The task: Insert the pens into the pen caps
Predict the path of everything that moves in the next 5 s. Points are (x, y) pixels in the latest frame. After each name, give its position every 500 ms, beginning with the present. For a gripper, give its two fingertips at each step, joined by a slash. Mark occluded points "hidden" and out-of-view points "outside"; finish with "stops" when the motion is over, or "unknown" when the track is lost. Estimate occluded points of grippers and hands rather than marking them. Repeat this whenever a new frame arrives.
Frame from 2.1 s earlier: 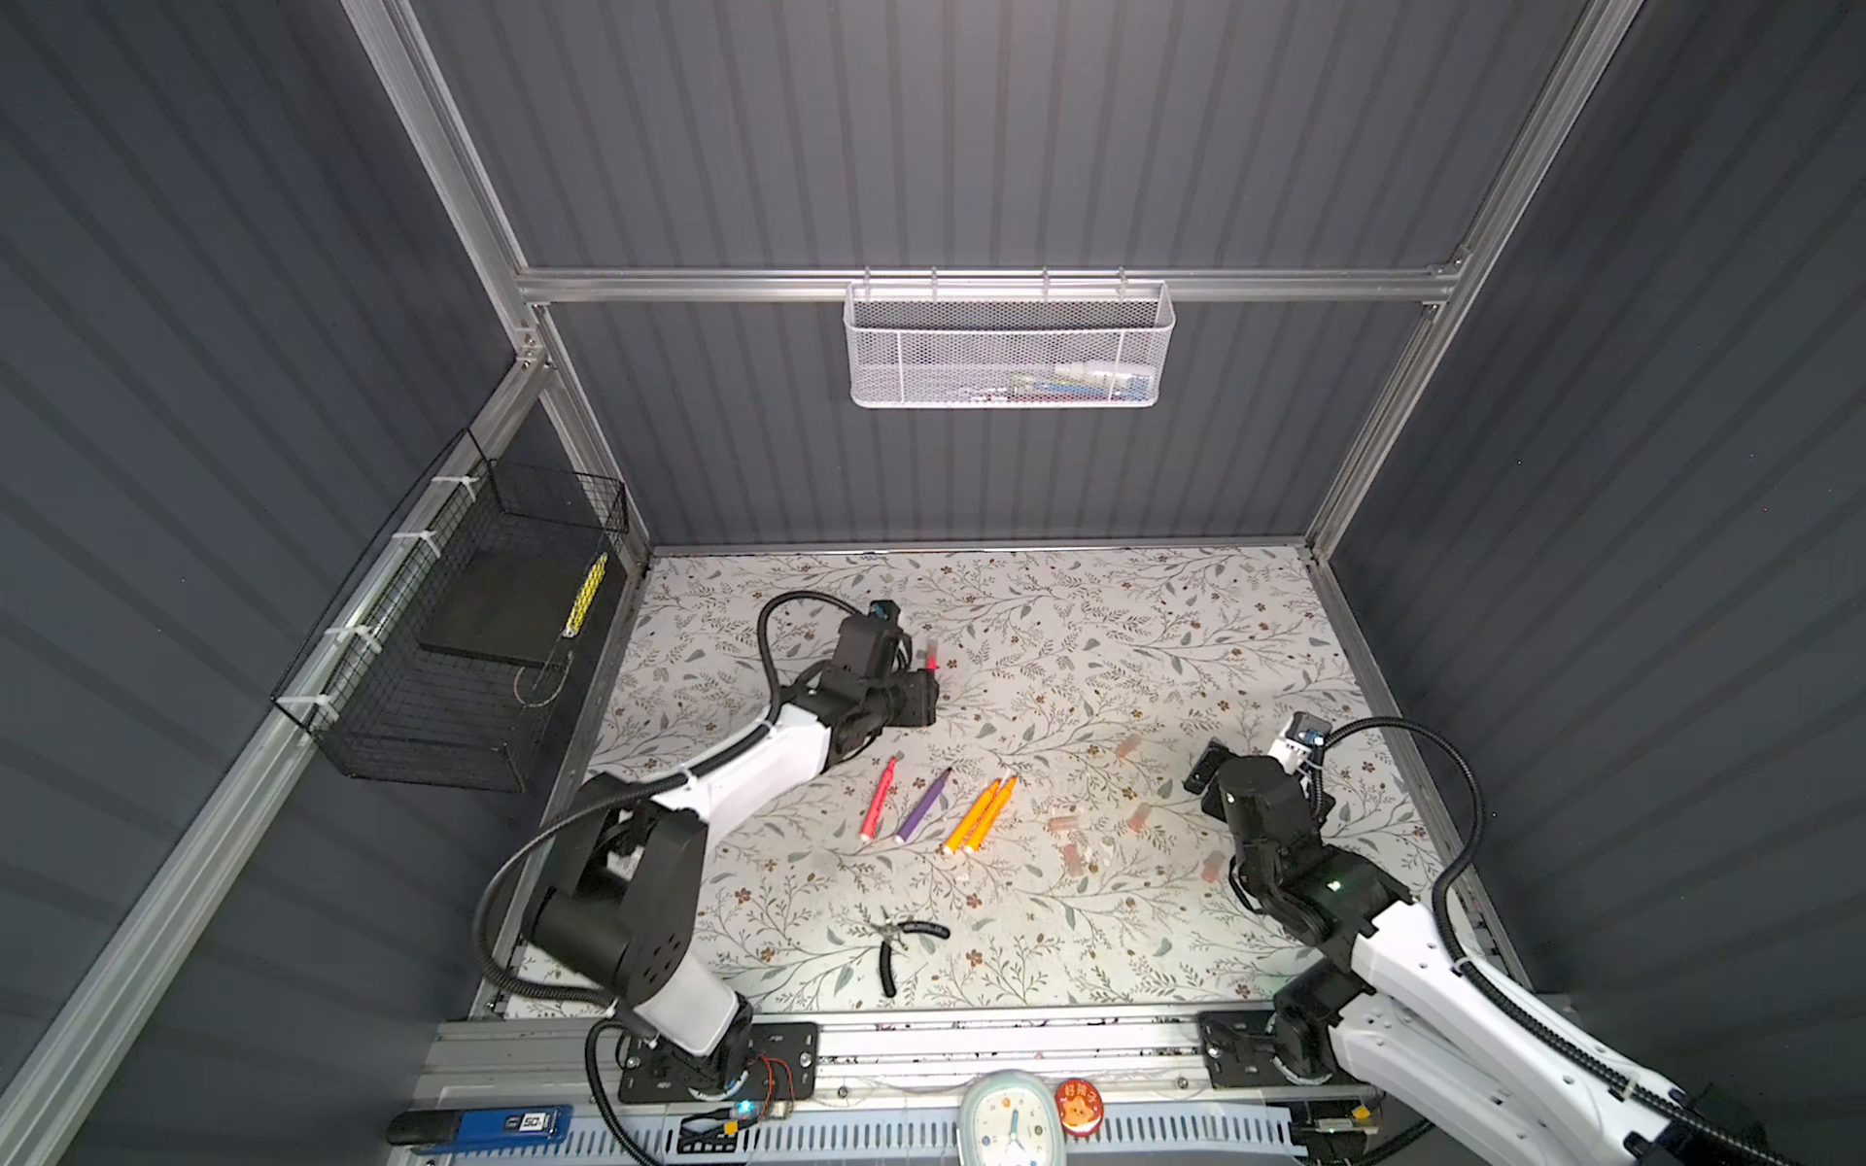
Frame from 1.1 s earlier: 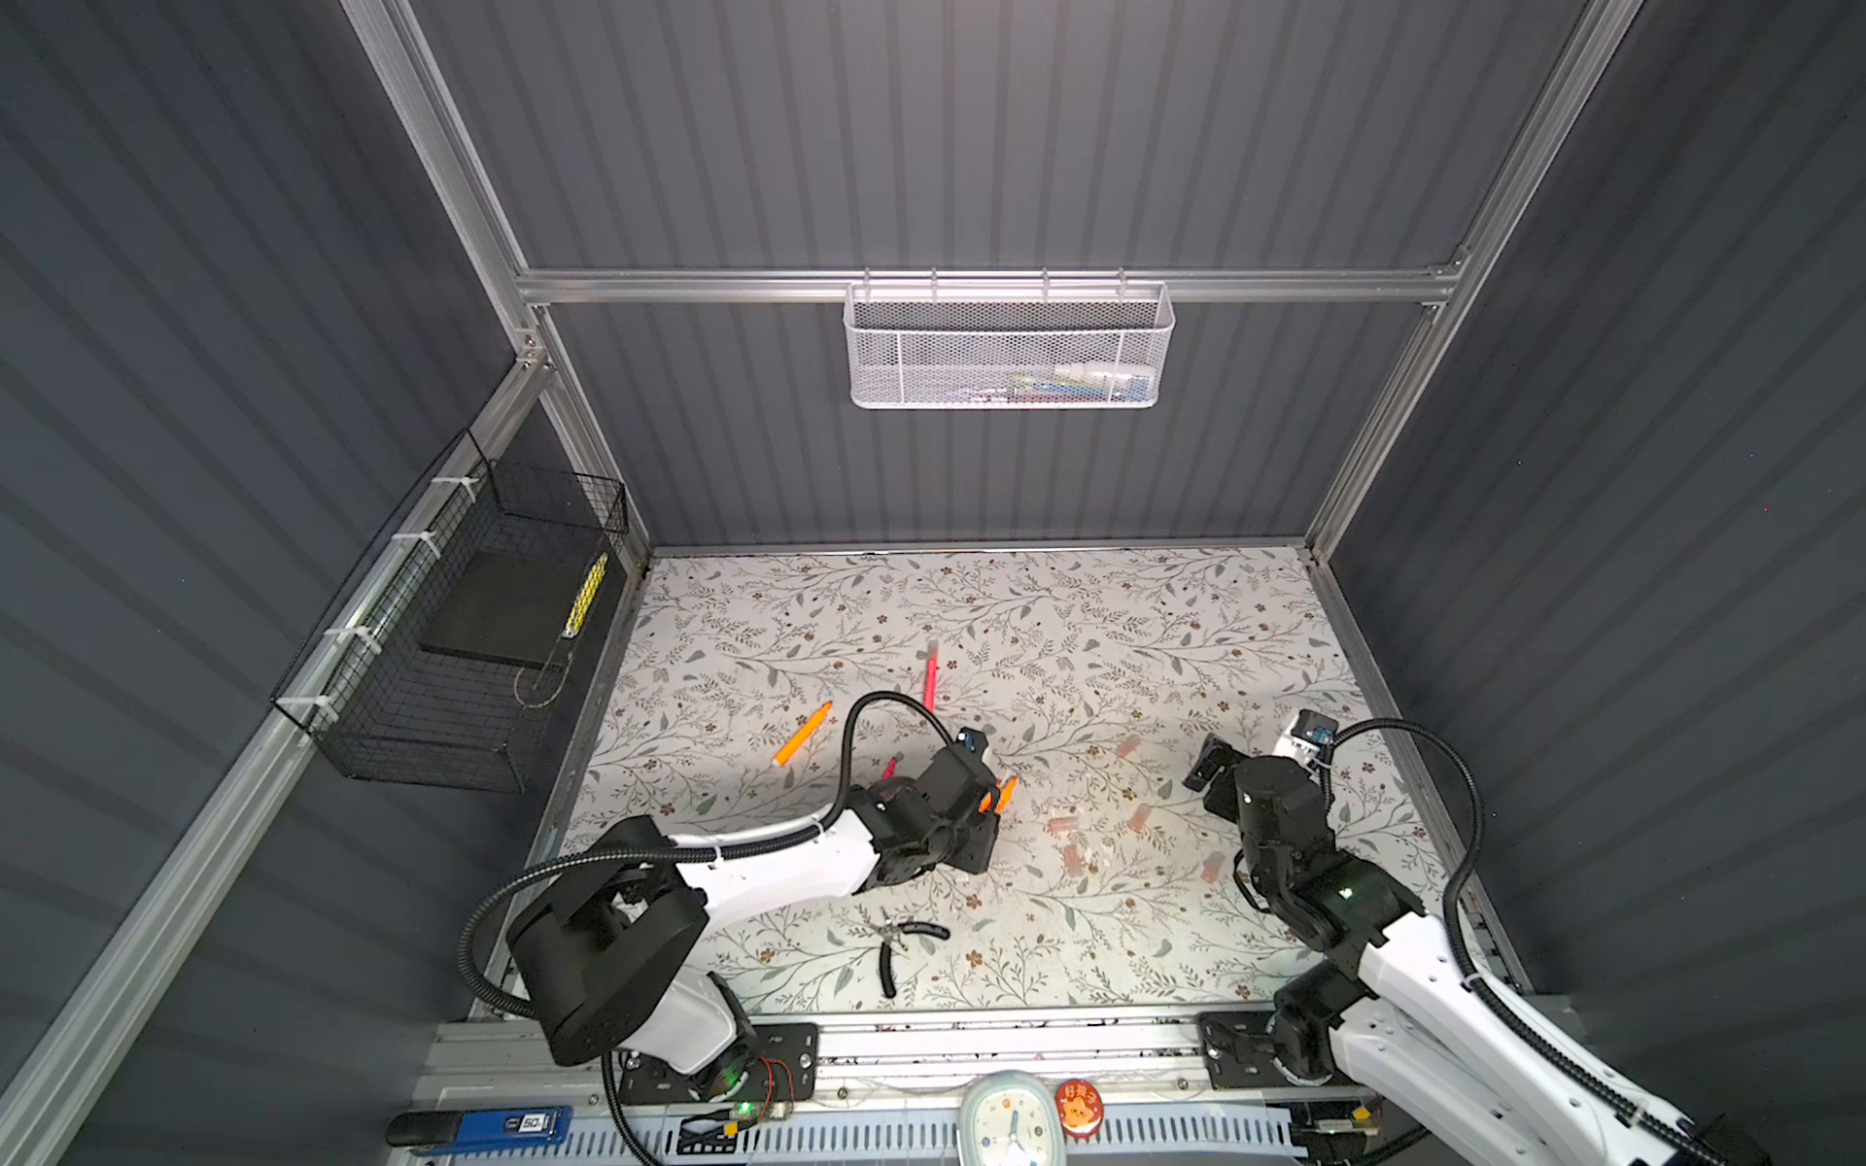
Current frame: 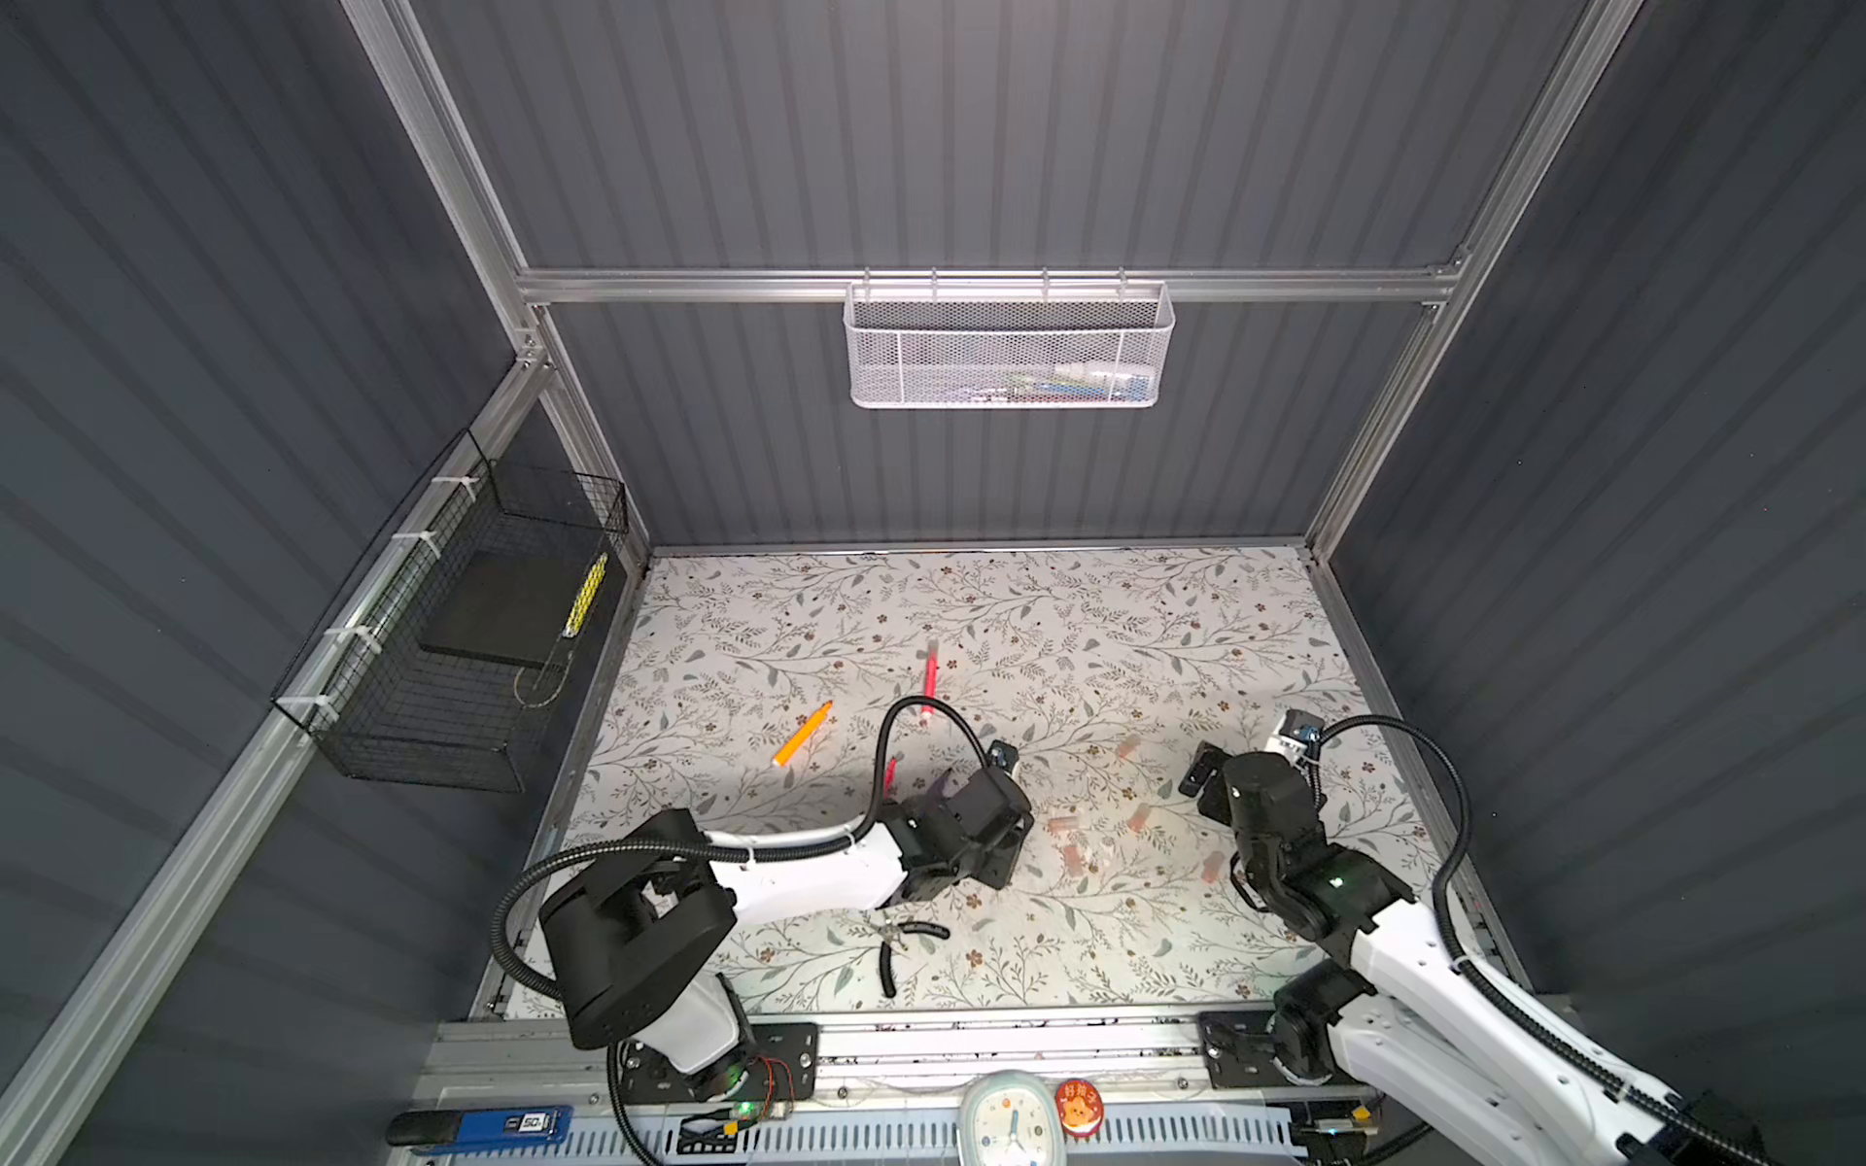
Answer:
right gripper: (1178, 790)/(1204, 746) (1178, 790)/(1204, 746) (1178, 790)/(1204, 746) (1178, 790)/(1204, 746) (1177, 790)/(1203, 746) (1175, 790)/(1201, 746) (1175, 790)/(1201, 746) (1175, 790)/(1201, 746) (1171, 788)/(1193, 744) (1108, 799)/(1110, 746) (1051, 820)/(1042, 763)

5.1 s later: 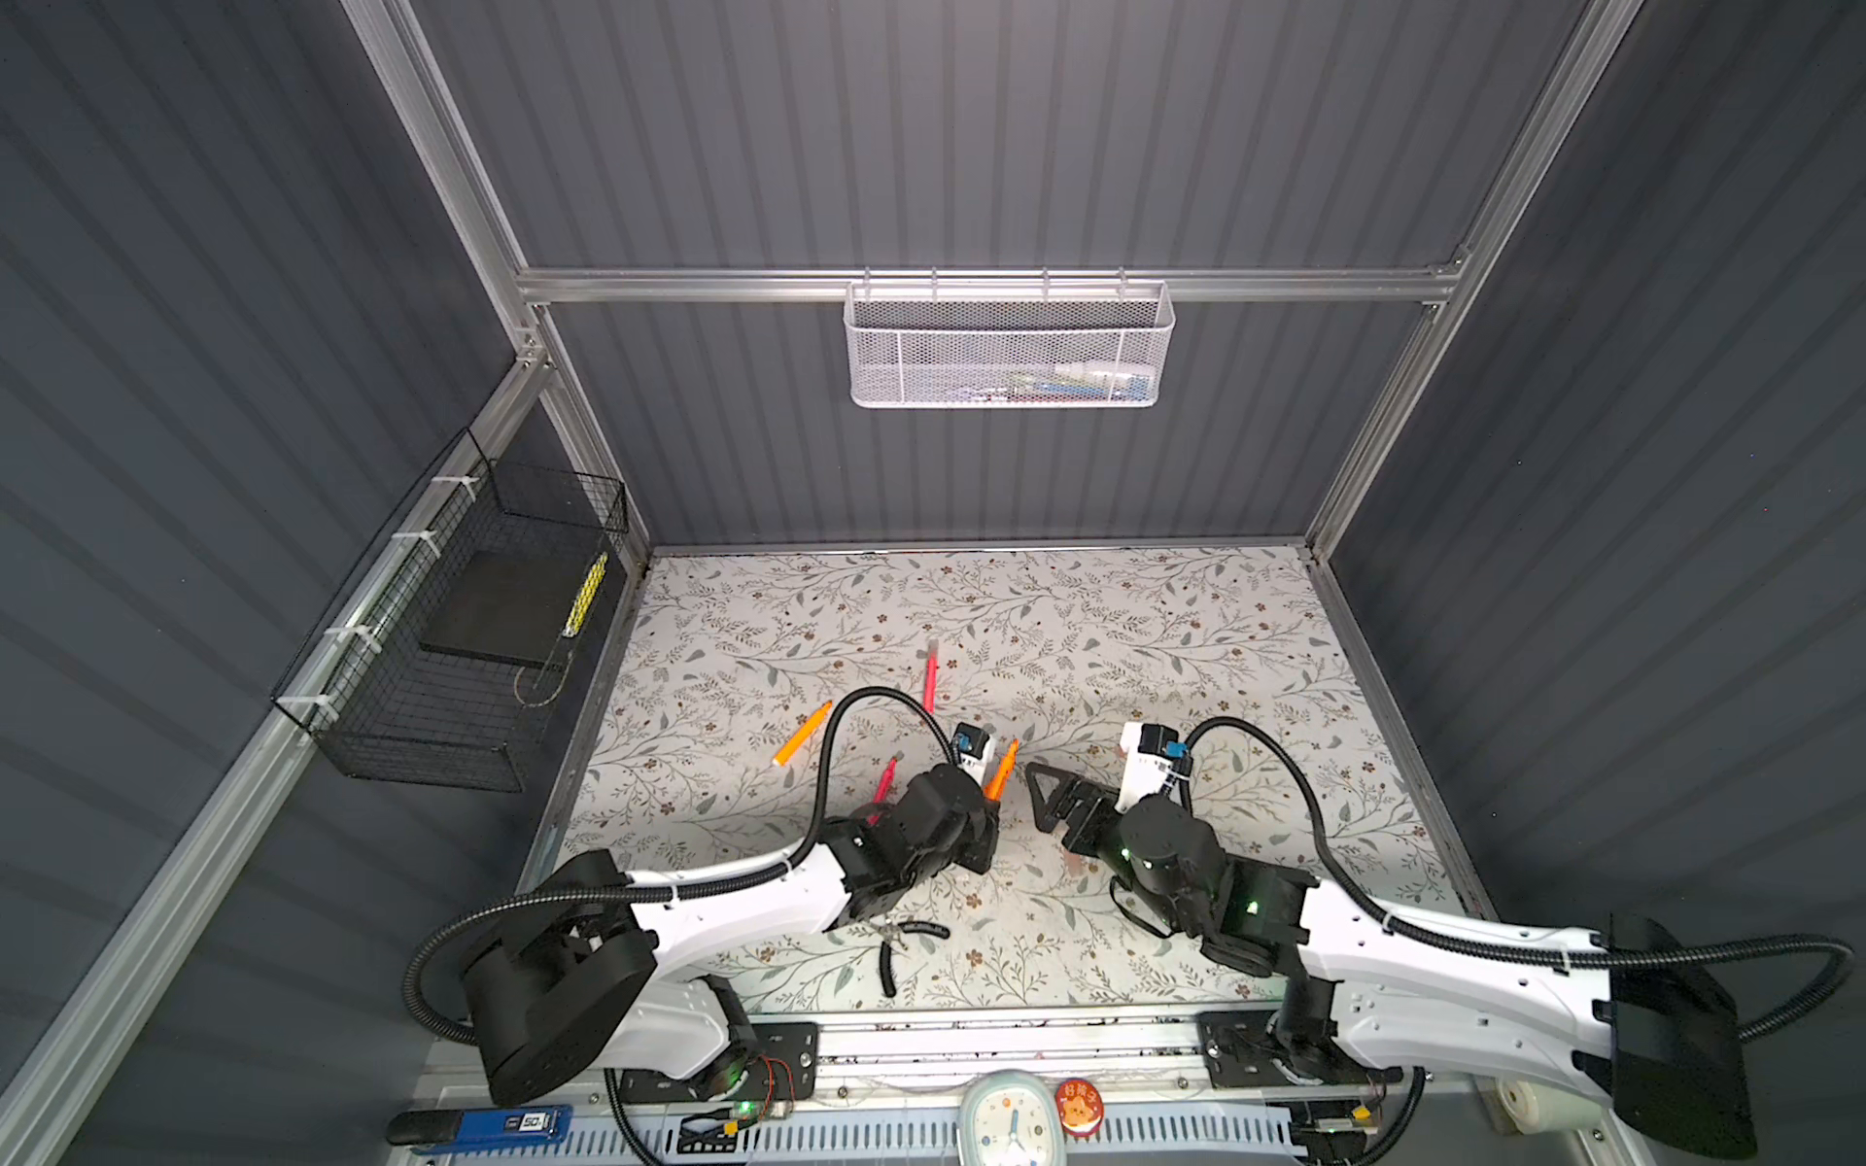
orange pen: (1000, 778) (1005, 786) (1011, 794) (1015, 794) (1009, 795) (1001, 796) (981, 791) (966, 787) stops
left gripper: (983, 802)/(997, 807) (984, 813)/(999, 820) (986, 823)/(1001, 832) (988, 825)/(1003, 834) (987, 825)/(1001, 834) (983, 825)/(997, 831) (968, 815)/(985, 821) (955, 810)/(974, 815) stops
right gripper: (1041, 825)/(1029, 767) (1023, 823)/(1010, 772) (1010, 821)/(996, 773) (1012, 816)/(1004, 768) (1008, 810)/(1002, 768) (1001, 805)/(997, 770) (1012, 829)/(1000, 774) (1048, 856)/(1039, 805) (1076, 880)/(1073, 835) (1055, 889)/(1049, 842) (1053, 888)/(1047, 843)

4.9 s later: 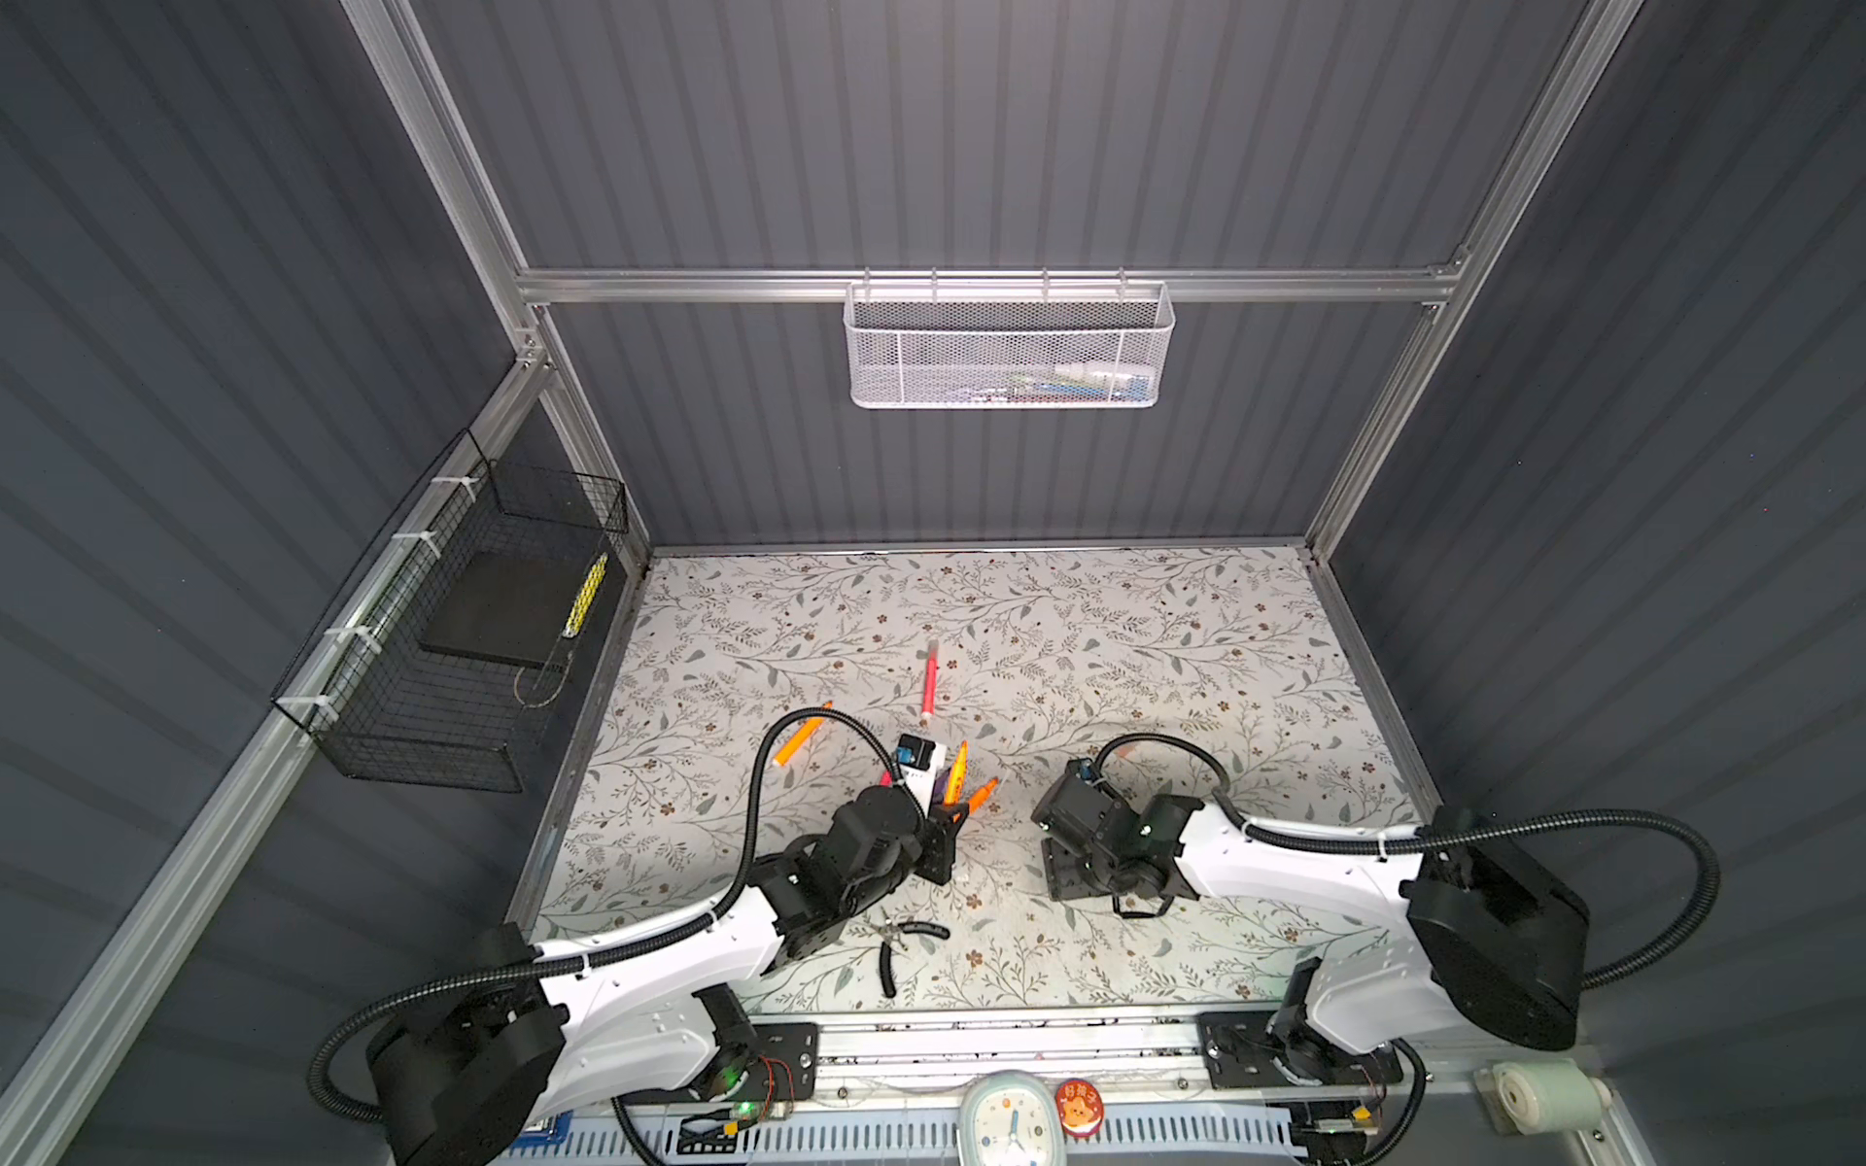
right gripper: (1053, 889)/(1047, 842) (1053, 883)/(1047, 845) (1064, 886)/(1055, 860) (1067, 870)/(1060, 845) (1070, 854)/(1064, 831) (1067, 835)/(1061, 814) (1063, 817)/(1057, 800) (1046, 831)/(1043, 812) (1044, 834)/(1041, 817) (1047, 829)/(1045, 815) (1064, 807)/(1064, 796)

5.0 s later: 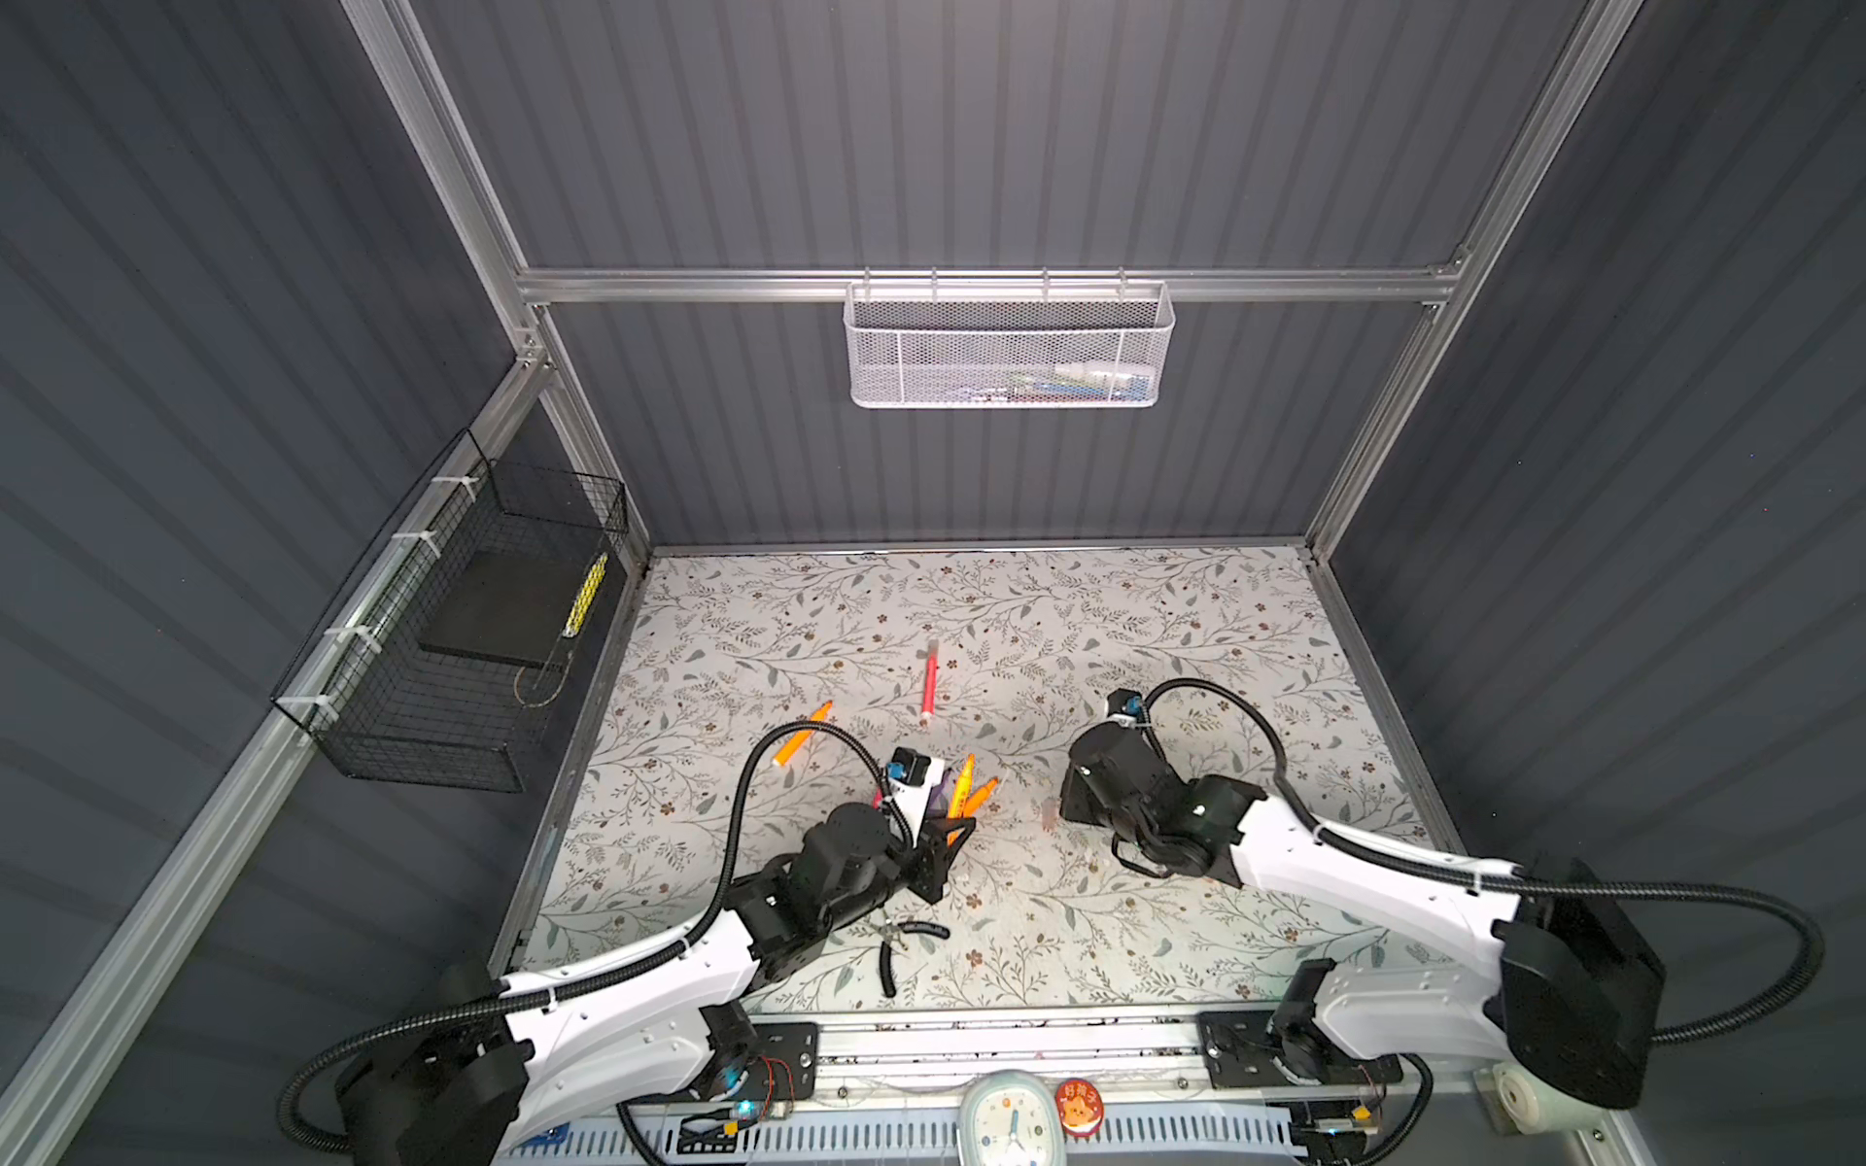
orange pen: (959, 796) (983, 810) (984, 806) (984, 805) (983, 805) (983, 805) (983, 804) (985, 801) (988, 797) (965, 758) (927, 694)
translucent pink pen cap: hidden hidden hidden (1004, 746) (1001, 748) (997, 750) (994, 752) (993, 752) (992, 752) (962, 714) (913, 650)
left gripper: (951, 822)/(974, 825) (971, 831)/(997, 837) (975, 826)/(1002, 832) (975, 825)/(1001, 831) (974, 825)/(1000, 831) (974, 825)/(1000, 831) (975, 823)/(1000, 830) (981, 814)/(1001, 824) (986, 805)/(1003, 818) (970, 763)/(987, 772) (939, 700)/(959, 700)
right gripper: (1064, 807)/(1064, 796) (1035, 743)/(1035, 732) (1010, 745)/(1011, 732) (1001, 746)/(1004, 732) (998, 748)/(1001, 734) (994, 750)/(997, 737) (991, 752)/(994, 740) (989, 751)/(994, 738) (986, 750)/(994, 735) (982, 791)/(992, 775) (977, 860)/(988, 842)

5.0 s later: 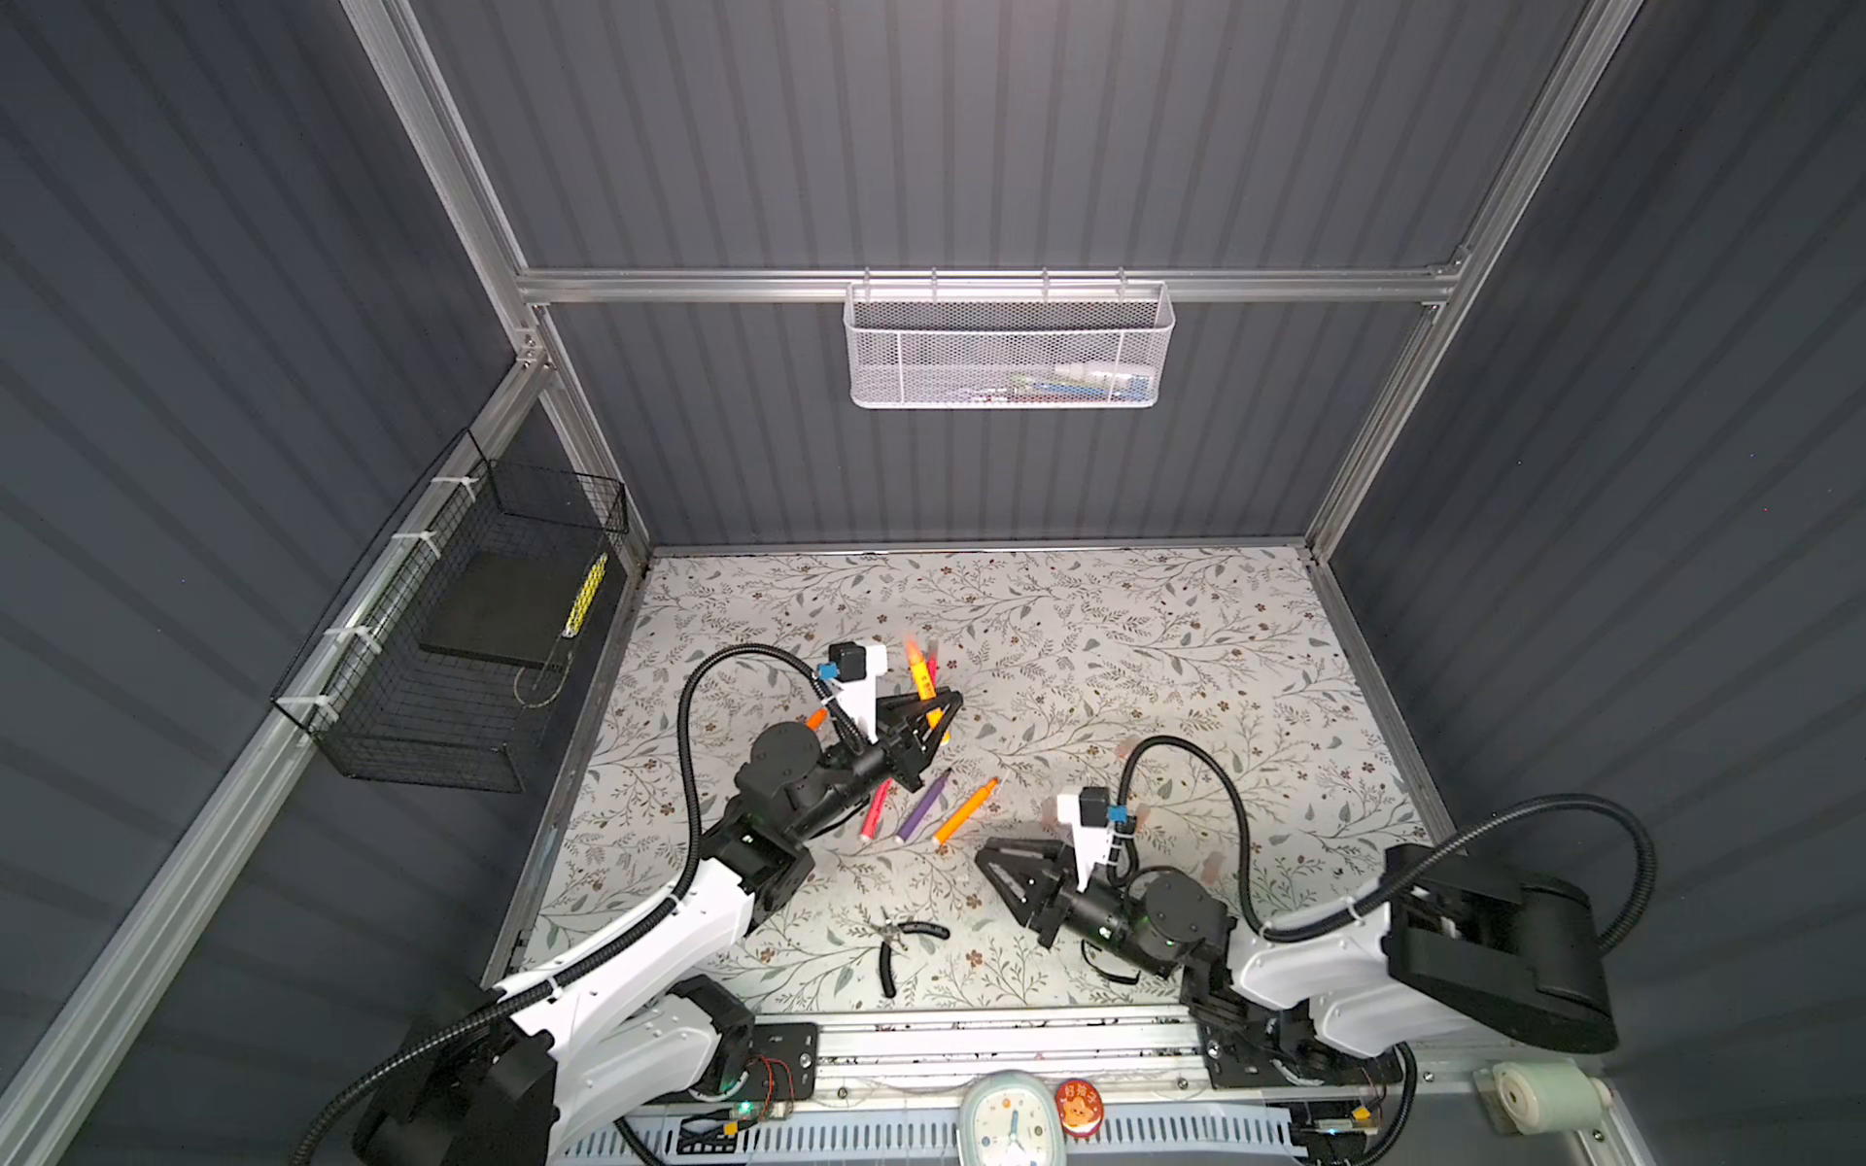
orange pen: (927, 694) (962, 743) (984, 779) (964, 755) (910, 691) hidden hidden (898, 700) stops
translucent pink pen cap: (913, 650) (960, 700) (994, 734) (973, 716) (913, 662) hidden hidden (901, 665) stops
left gripper: (939, 700)/(959, 700) (972, 753)/(992, 760) (991, 786)/(1012, 795) (965, 766)/(985, 773) (901, 705)/(918, 708) (893, 703)/(908, 706) (889, 699)/(914, 702) (899, 715)/(924, 719) (946, 809)/(969, 816) stops
right gripper: (977, 860)/(988, 842) (1035, 763)/(1065, 743) (1008, 758)/(1047, 733) (1025, 766)/(1047, 728) (1102, 787)/(1090, 720) (1169, 790)/(1175, 733) (1179, 779)/(1199, 733) stops

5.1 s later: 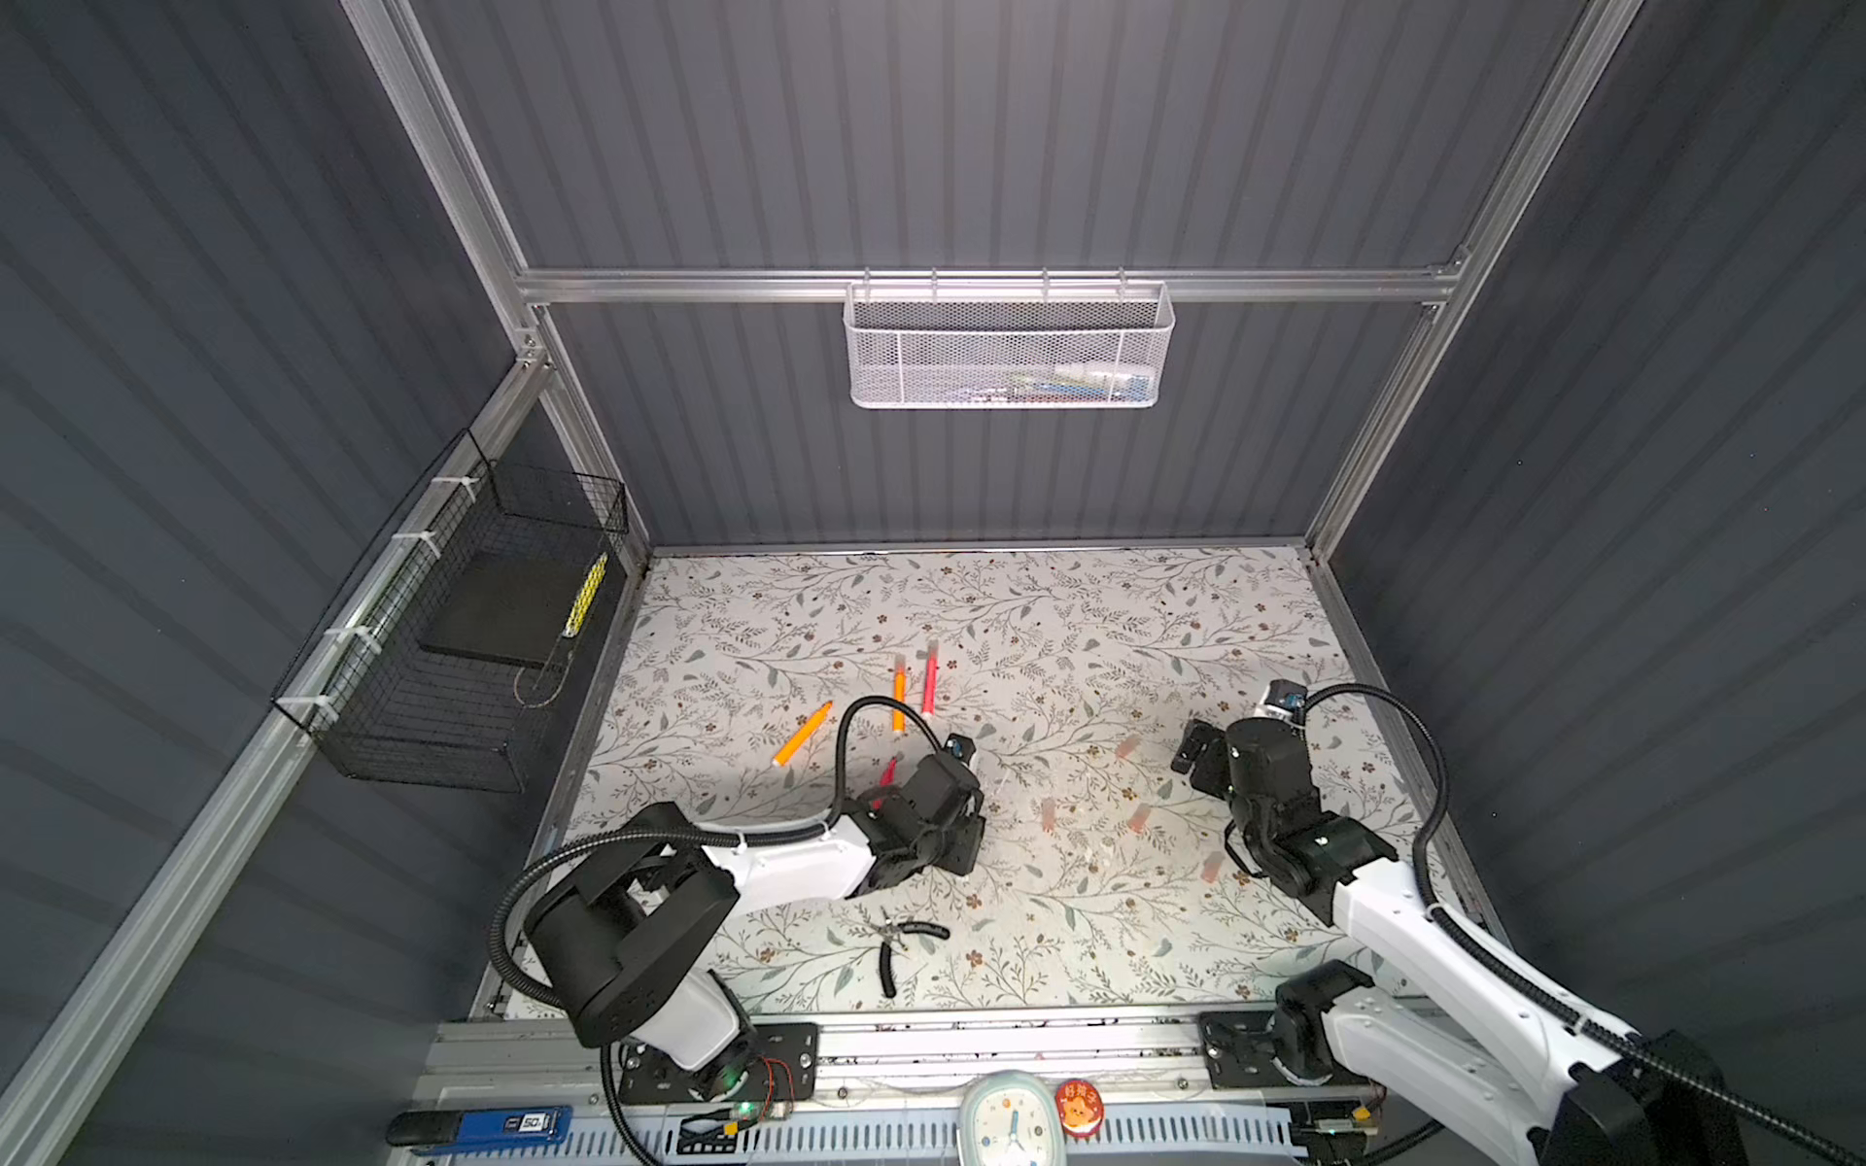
orange pen: hidden (951, 793) hidden hidden hidden (962, 796) (988, 782) (1004, 782) stops
left gripper: (956, 816)/(971, 825) (945, 796)/(959, 802) (949, 802)/(963, 808) (951, 805)/(965, 810) (951, 805)/(965, 810) (951, 805)/(965, 810) (974, 798)/(988, 803) (986, 800)/(1002, 810) stops
right gripper: (1172, 767)/(1193, 723) (1169, 767)/(1193, 723) (1167, 769)/(1188, 725) (1165, 771)/(1185, 726) (1162, 772)/(1182, 726) (1160, 772)/(1181, 726) (1149, 789)/(1151, 730) (1070, 813)/(1057, 754) (1030, 812)/(1013, 758) (1022, 805)/(1004, 755) (1015, 802)/(997, 755)

